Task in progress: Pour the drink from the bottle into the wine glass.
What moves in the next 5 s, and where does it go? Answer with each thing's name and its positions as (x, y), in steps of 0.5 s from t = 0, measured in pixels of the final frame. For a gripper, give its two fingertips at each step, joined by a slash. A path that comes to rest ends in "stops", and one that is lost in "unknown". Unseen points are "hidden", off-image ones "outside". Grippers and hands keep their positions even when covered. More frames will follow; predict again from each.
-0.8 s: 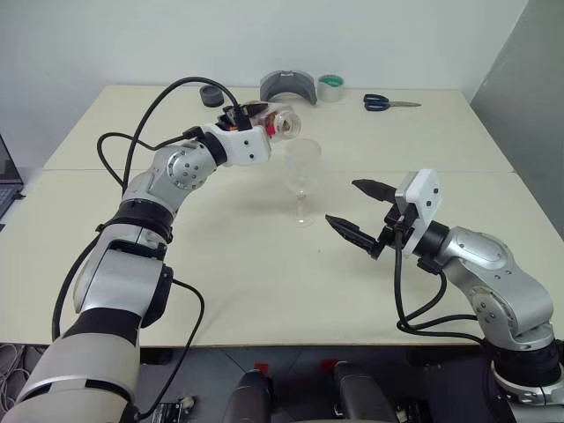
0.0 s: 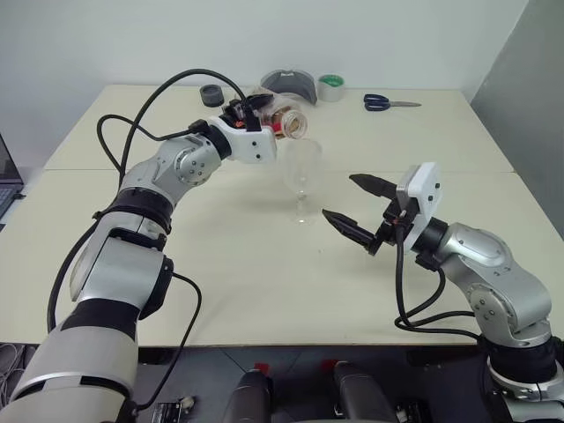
clear plastic bottle with red label: (269, 111) (268, 108) (269, 107) (269, 103) (268, 100) (266, 100) (266, 98) (266, 97) (266, 97) (266, 101) (240, 131)
left gripper: (273, 96)/(262, 124) (271, 93)/(260, 123) (273, 93)/(261, 123) (275, 89)/(262, 119) (275, 85)/(262, 115) (272, 85)/(259, 115) (272, 83)/(259, 114) (272, 81)/(259, 112) (272, 80)/(259, 111) (269, 82)/(259, 114) (246, 121)/(228, 140)
right gripper: (349, 176)/(322, 210) (349, 175)/(323, 208) (347, 179)/(320, 211) (345, 182)/(317, 213) (345, 178)/(316, 210) (342, 181)/(313, 211) (341, 182)/(313, 213) (341, 183)/(312, 214) (340, 182)/(312, 214) (340, 182)/(311, 213) (330, 186)/(302, 219)

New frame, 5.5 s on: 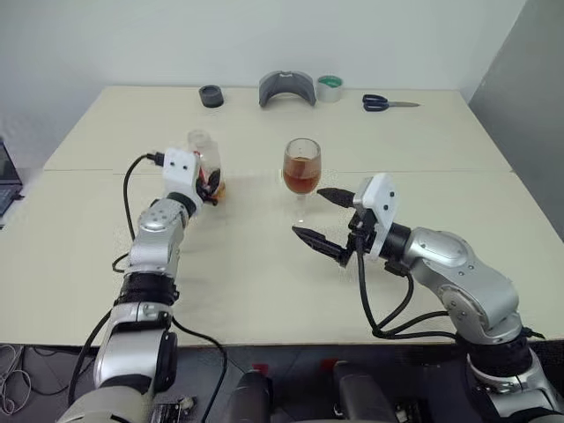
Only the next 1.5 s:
clear plastic bottle with red label: (205, 167) (197, 173) (188, 178) (187, 180)
left gripper: (219, 169)/(188, 172) (216, 178)/(178, 180) (213, 187)/(169, 188) (208, 201)/(160, 201)
right gripper: (316, 191)/(292, 227) (311, 189)/(286, 225) (306, 187)/(281, 223) (311, 201)/(287, 234)

